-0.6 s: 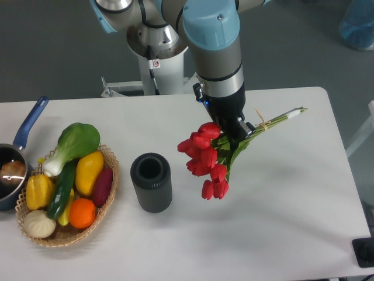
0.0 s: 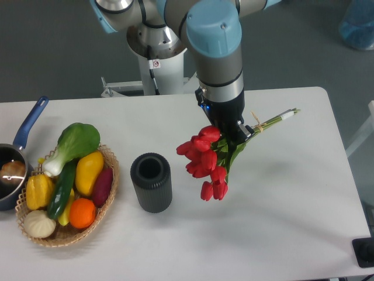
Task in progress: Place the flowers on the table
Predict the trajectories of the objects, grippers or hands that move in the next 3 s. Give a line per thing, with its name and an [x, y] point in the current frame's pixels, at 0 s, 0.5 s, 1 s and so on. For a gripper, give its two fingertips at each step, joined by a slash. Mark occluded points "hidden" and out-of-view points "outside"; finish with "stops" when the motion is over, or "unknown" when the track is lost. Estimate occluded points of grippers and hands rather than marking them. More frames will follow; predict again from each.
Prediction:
bouquet of red tulips: [221, 152] [217, 159] [212, 167] [208, 173] [205, 176] stops
gripper: [230, 144]/[230, 144] [220, 149]/[220, 149] [215, 156]/[215, 155] [229, 167]/[205, 147] [237, 156]/[210, 138] [245, 153]/[216, 136] [248, 152]/[219, 135]

